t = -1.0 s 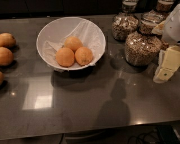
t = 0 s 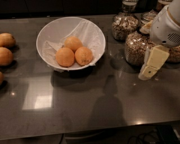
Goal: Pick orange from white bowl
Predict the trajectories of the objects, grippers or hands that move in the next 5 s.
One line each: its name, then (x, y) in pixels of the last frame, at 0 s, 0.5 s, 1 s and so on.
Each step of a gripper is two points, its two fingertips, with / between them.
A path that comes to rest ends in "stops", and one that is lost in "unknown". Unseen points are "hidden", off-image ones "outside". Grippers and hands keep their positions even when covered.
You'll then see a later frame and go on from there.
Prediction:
robot gripper: (143, 78)/(140, 30) (133, 74)/(131, 26) (121, 73)/(121, 26) (108, 71)/(109, 27) (103, 70)/(105, 28) (94, 69)/(97, 30) (88, 67)/(92, 31) (84, 64)/(89, 31) (81, 61)/(86, 31) (81, 61)/(85, 33) (81, 60)/(85, 36)

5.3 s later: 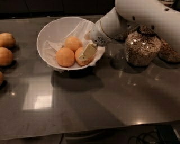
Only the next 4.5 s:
orange: (84, 56) (84, 56) (84, 56) (84, 56) (84, 56) (84, 56) (84, 56) (84, 55) (85, 50) (86, 42)
robot gripper: (80, 59)/(85, 37) (80, 61)/(85, 39) (80, 63)/(84, 42) (80, 65)/(84, 45) (79, 65)/(84, 46) (79, 65)/(84, 47) (79, 65)/(84, 47) (79, 65)/(84, 47) (81, 60)/(85, 42) (82, 53)/(85, 34)

